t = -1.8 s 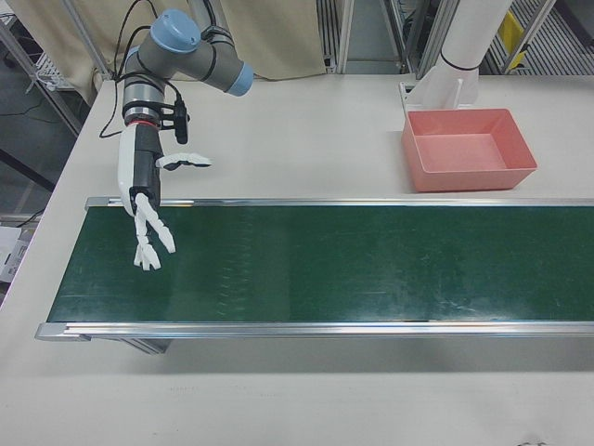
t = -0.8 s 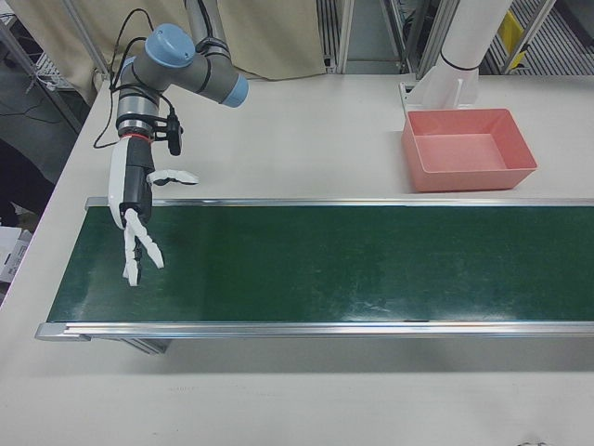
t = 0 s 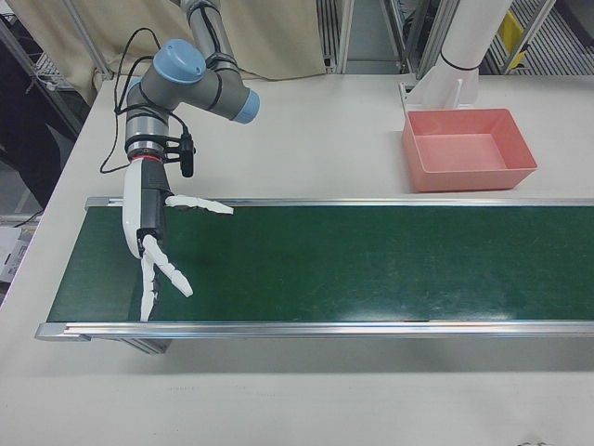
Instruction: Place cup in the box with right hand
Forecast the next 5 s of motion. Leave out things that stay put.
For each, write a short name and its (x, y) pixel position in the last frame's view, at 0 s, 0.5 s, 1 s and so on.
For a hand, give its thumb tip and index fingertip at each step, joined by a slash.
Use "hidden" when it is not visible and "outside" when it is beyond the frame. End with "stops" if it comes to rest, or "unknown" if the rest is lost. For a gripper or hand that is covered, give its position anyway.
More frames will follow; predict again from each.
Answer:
blue plastic cup: hidden hidden hidden hidden hidden (590, 249) (568, 248) (532, 246) (487, 245) (438, 245) (390, 245)
white five-fingered robot hand: (232, 211)/(190, 295) (232, 208)/(190, 293) (231, 205)/(190, 292) (231, 203)/(189, 291) (231, 203)/(190, 290) (232, 203)/(191, 288) (230, 199)/(190, 285) (228, 193)/(189, 279) (233, 194)/(196, 280) (241, 198)/(206, 282) (248, 202)/(216, 285)

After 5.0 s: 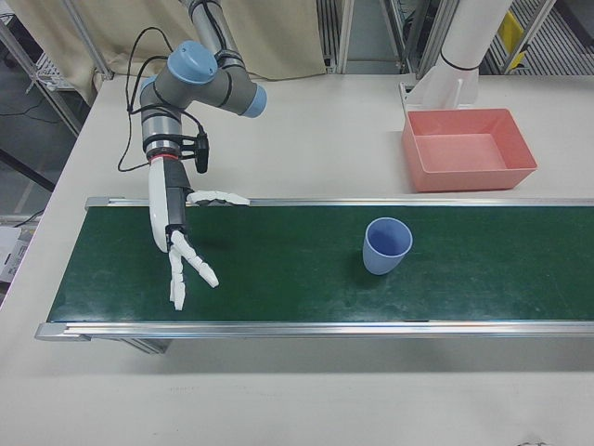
blue plastic cup: (386, 245) (339, 245) (291, 245) (257, 241) (232, 234) (266, 205) (348, 160) (431, 114) (468, 99) (462, 114) (461, 133)
white five-fingered robot hand: (249, 203)/(216, 285) (250, 203)/(217, 285) (253, 207)/(222, 287) (252, 212)/(227, 279) (248, 217)/(233, 266) (284, 194)/(282, 234) (353, 147)/(367, 187) (422, 100)/(451, 140) (461, 78)/(498, 119) (472, 79)/(507, 122) (480, 81)/(514, 123)

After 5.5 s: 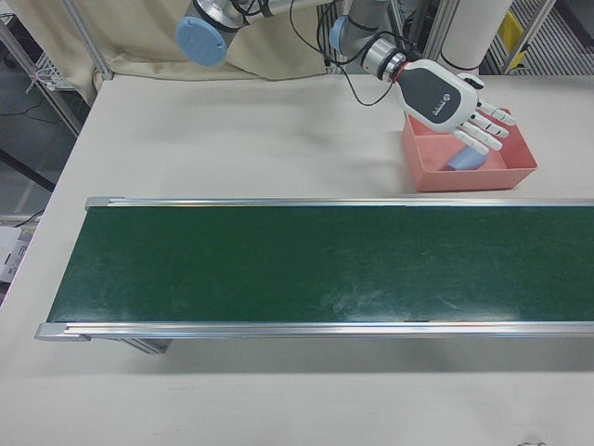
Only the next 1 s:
white five-fingered robot hand: (483, 85)/(515, 123) (408, 108)/(412, 165) (333, 131)/(309, 206)

